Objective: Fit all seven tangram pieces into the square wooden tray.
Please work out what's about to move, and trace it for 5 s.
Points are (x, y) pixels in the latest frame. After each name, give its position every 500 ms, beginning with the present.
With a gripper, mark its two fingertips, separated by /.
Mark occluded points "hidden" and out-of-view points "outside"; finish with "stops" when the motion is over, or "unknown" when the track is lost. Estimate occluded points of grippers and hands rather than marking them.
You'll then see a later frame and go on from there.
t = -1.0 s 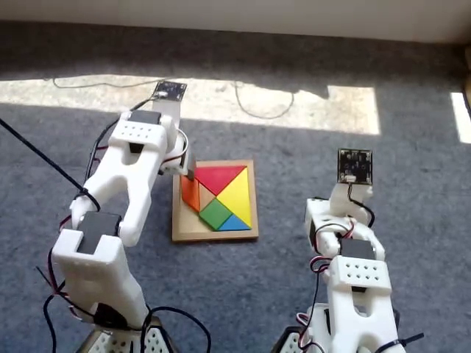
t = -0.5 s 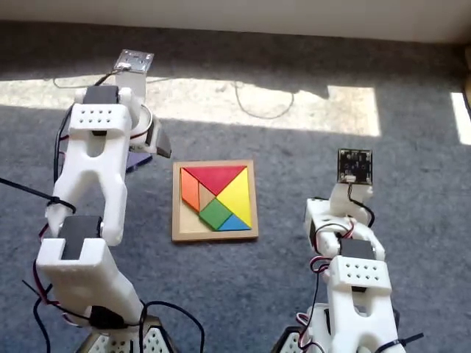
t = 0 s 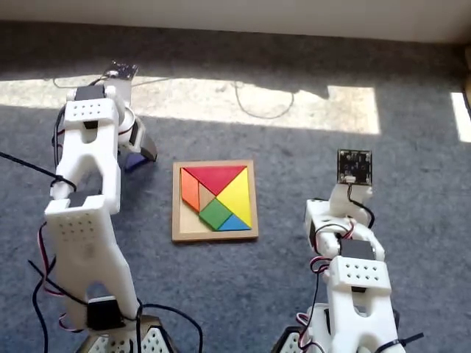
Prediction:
purple triangle tangram piece: (135, 160) (134, 161) (137, 159) (156, 166) hidden (188, 224) (188, 224) (188, 224) (189, 224) (194, 217) (194, 217)
left gripper: (124, 156)/(155, 161) (126, 157)/(148, 167) (133, 155)/(149, 169) (154, 162)/(167, 177) (173, 197)/(180, 214) (184, 218)/(187, 237) (163, 206)/(168, 222) (145, 225)/(150, 233) (153, 231)/(159, 238) (168, 222)/(175, 226) (174, 207)/(181, 210)
right gripper: (315, 200)/(322, 199) (315, 200)/(322, 199) (315, 200)/(322, 199) (315, 200)/(322, 199) (319, 197)/(326, 196) (322, 193)/(329, 193) (322, 192)/(329, 191) (321, 195)/(327, 195) stops

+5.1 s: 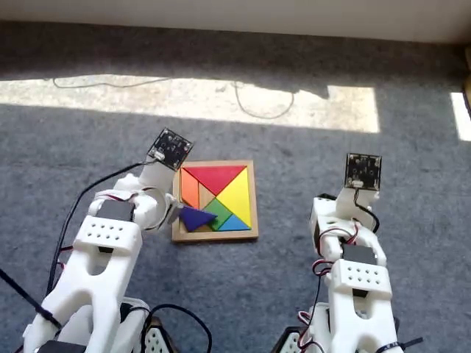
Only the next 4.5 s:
left gripper: (175, 204)/(182, 207) (187, 211)/(194, 214) (174, 212)/(182, 214) (155, 206)/(163, 206) (151, 200)/(159, 200) (141, 203)/(149, 202) (134, 212)/(142, 212) (135, 233)/(143, 234) (137, 268)/(144, 269) (137, 268)/(144, 269)
right gripper: (320, 196)/(327, 196) (320, 196)/(327, 196) (319, 197)/(326, 196) (317, 197)/(324, 197) (318, 196)/(323, 195) (321, 200)/(326, 200) (323, 223)/(329, 222) (320, 256)/(327, 256) stops

